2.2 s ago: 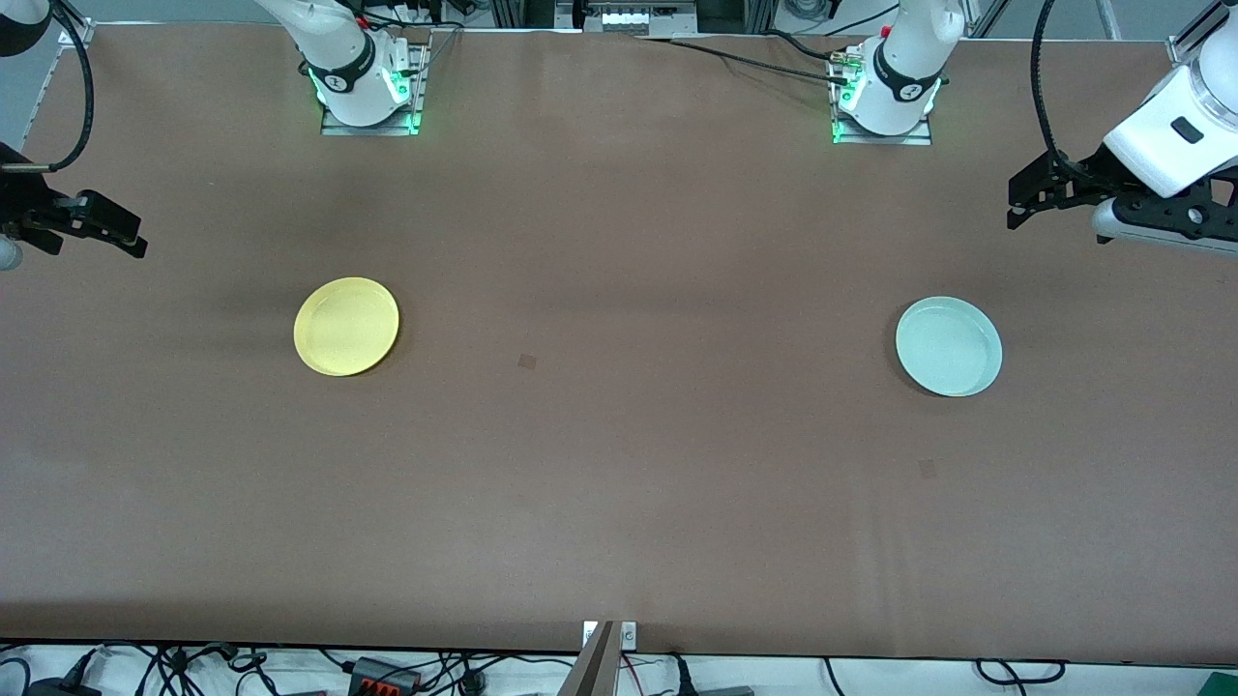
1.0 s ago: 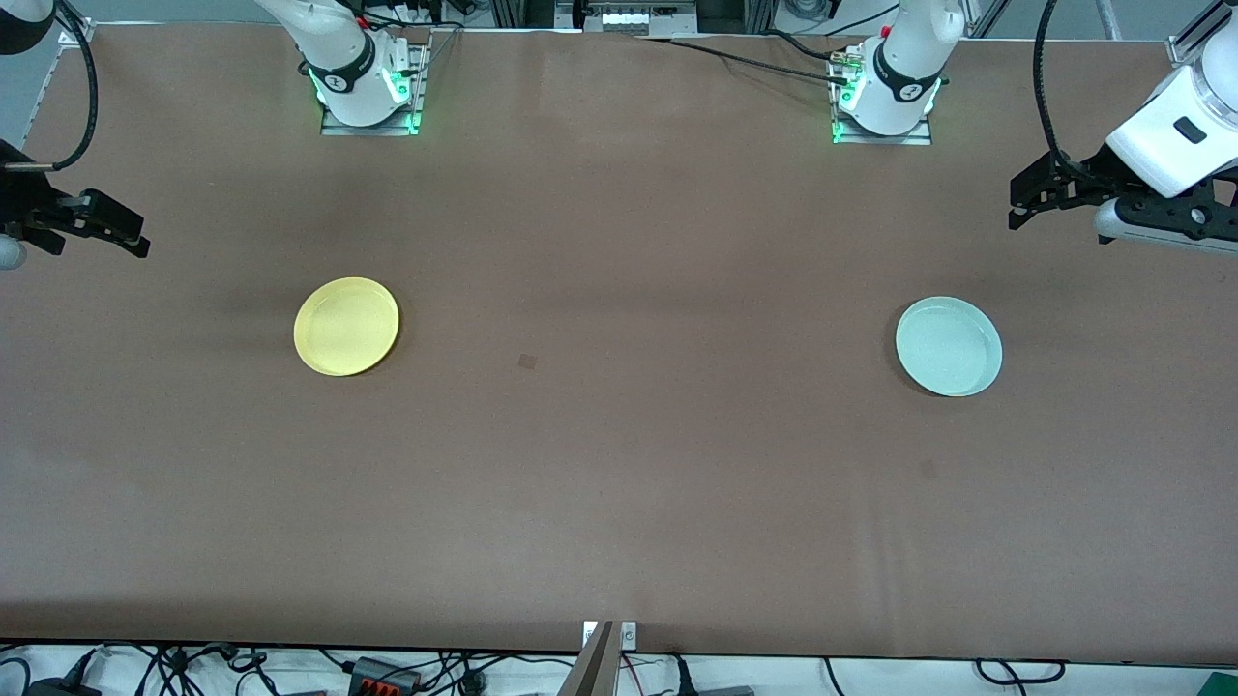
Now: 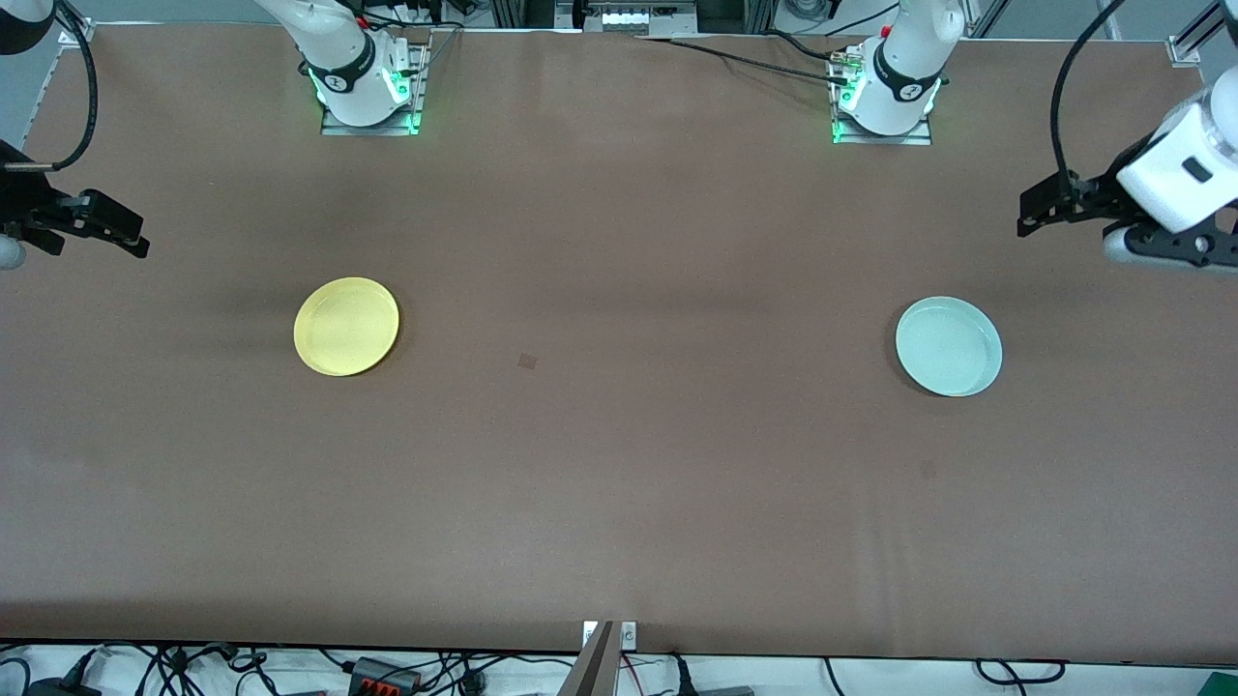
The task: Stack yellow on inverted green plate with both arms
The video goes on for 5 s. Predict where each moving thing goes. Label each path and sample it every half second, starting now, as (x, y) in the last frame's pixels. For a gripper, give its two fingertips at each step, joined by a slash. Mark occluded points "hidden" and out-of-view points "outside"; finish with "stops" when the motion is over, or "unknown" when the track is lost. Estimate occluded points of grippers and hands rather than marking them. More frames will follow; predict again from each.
pale green plate: (948, 346) (948, 346) (948, 346) (948, 346) (948, 346) (948, 346) (948, 346) (949, 341) (960, 345) (964, 353) (879, 344)
robot's left gripper: (1022, 230)/(1100, 240) (1026, 272)/(1095, 276) (1025, 341)/(1081, 342) (995, 341)/(1044, 344) (978, 341)/(1016, 345) (987, 339)/(1011, 341) (991, 340)/(1006, 342) (995, 343)/(999, 343) (1000, 351)/(1002, 352) (1033, 360)/(1035, 361) (935, 335)/(937, 335)
robot's right gripper: (62, 248)/(140, 251) (73, 249)/(152, 251) (84, 256)/(162, 257) (144, 289)/(213, 288) (209, 321)/(268, 320) (237, 342)/(290, 341) (251, 337)/(302, 336) (266, 327)/(310, 325) (277, 319)/(312, 318) (295, 317)/(297, 317) (270, 328)/(271, 328)

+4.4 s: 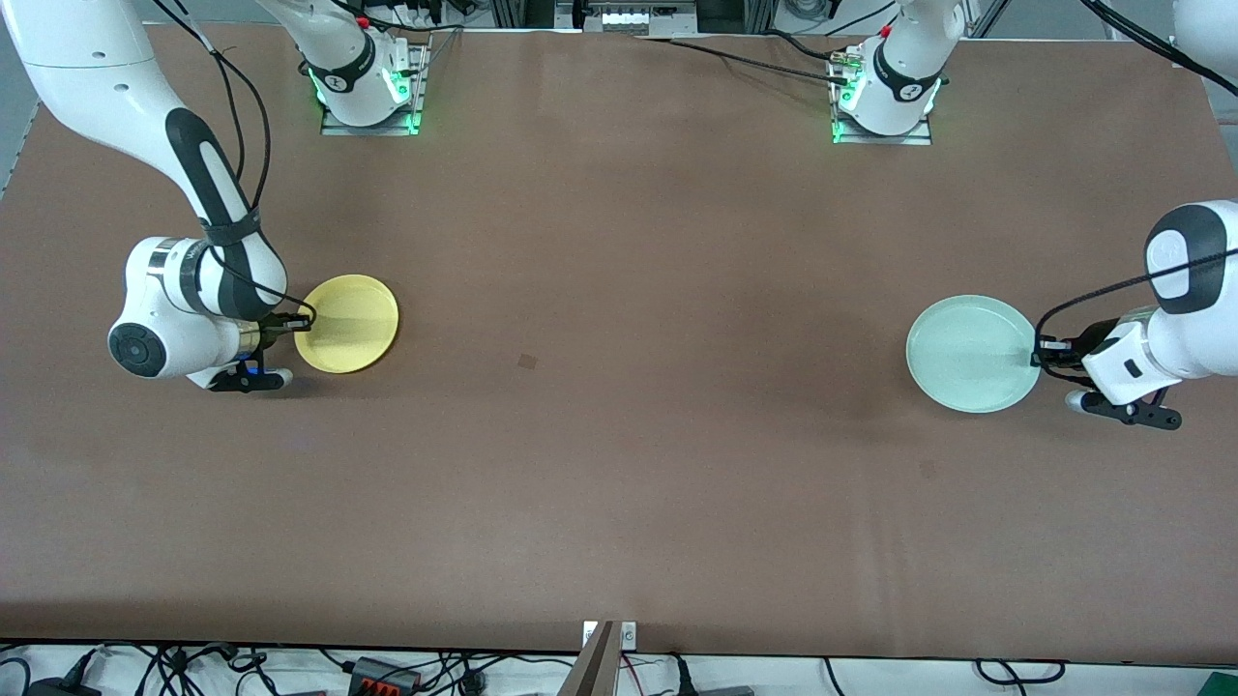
yellow plate: (346, 323) (331, 329) (316, 335) (344, 336) (363, 335) (360, 338) (358, 339) (357, 340) (361, 340) (404, 339) (476, 338)
pale green plate: (973, 354) (888, 345) (804, 336) (753, 333) (745, 331) (741, 329) (721, 332) (701, 335) (683, 338) stops
robot's left gripper: (1033, 360)/(1035, 361) (947, 340)/(950, 340) (844, 308)/(846, 307) (780, 298)/(782, 297) (771, 296)/(772, 295) (762, 289)/(763, 288) (726, 308)/(744, 296) (636, 330)/(684, 313) (608, 340)/(658, 327) (659, 351)/(715, 342) (797, 331)/(866, 334)
robot's right gripper: (294, 317)/(298, 317) (275, 326)/(277, 326) (250, 326)/(251, 326) (286, 328)/(287, 328) (306, 328)/(307, 328) (302, 331)/(303, 331) (300, 331)/(302, 331) (300, 331)/(301, 331) (298, 333)/(299, 333) (323, 338)/(325, 338) (441, 319)/(442, 319)

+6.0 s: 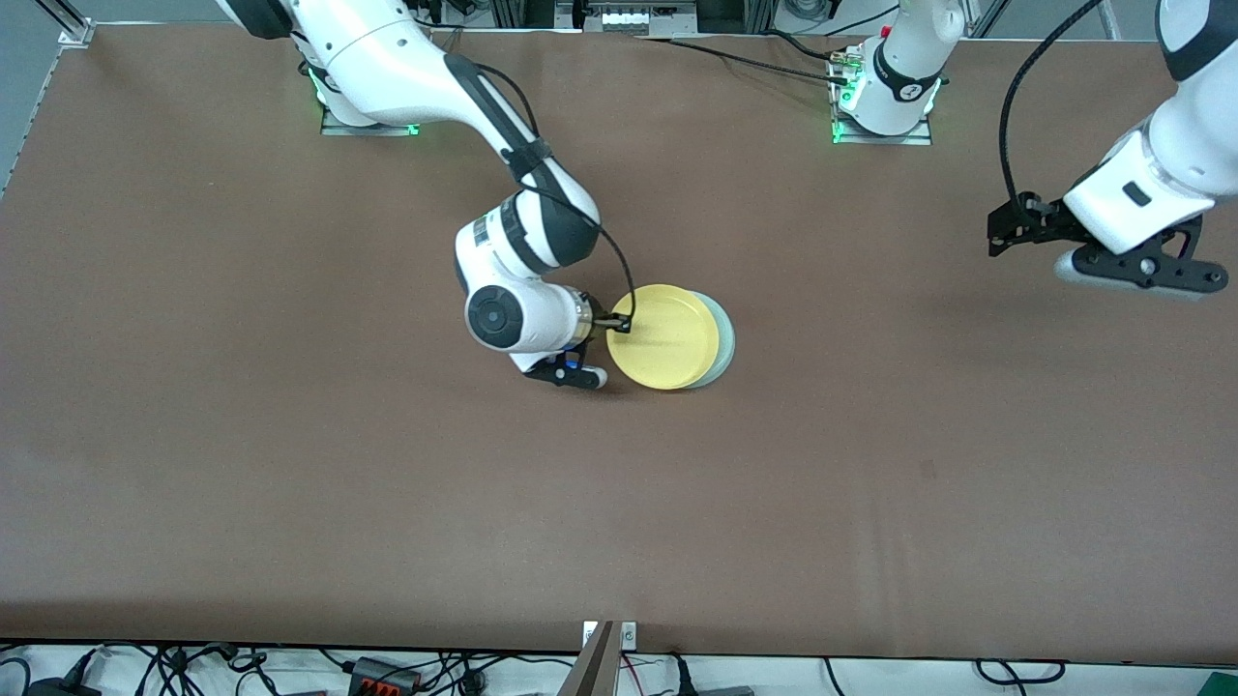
yellow plate: (663, 336) (684, 328) stops
robot's left gripper: (995, 249)/(1073, 260) (1020, 248)/(1099, 258) (1016, 244)/(1093, 254) (1020, 234)/(1099, 246) (1017, 236)/(1096, 248) (1013, 235)/(1092, 248) (1013, 234)/(1093, 247) (1016, 239)/(1097, 253) stops
robot's right gripper: (609, 319)/(610, 319) (632, 312)/(634, 312) (637, 307)/(638, 307) (628, 310)/(635, 312) (577, 329)/(621, 337) (454, 332)/(512, 345) (329, 350)/(389, 369) (190, 348)/(256, 368) (54, 314)/(127, 324) (40, 286)/(121, 293) (63, 271)/(139, 275)

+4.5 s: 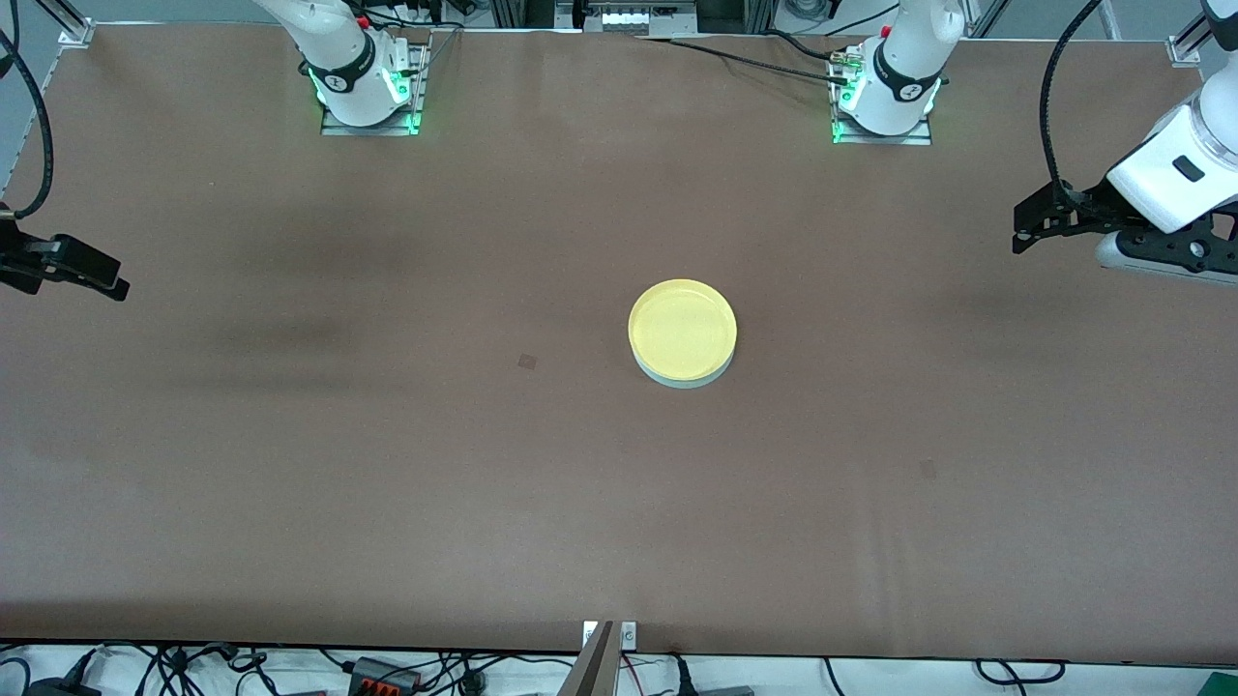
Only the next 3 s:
robot's right gripper: (40, 286)/(120, 292) (63, 270)/(140, 274) (65, 252)/(141, 257) stops

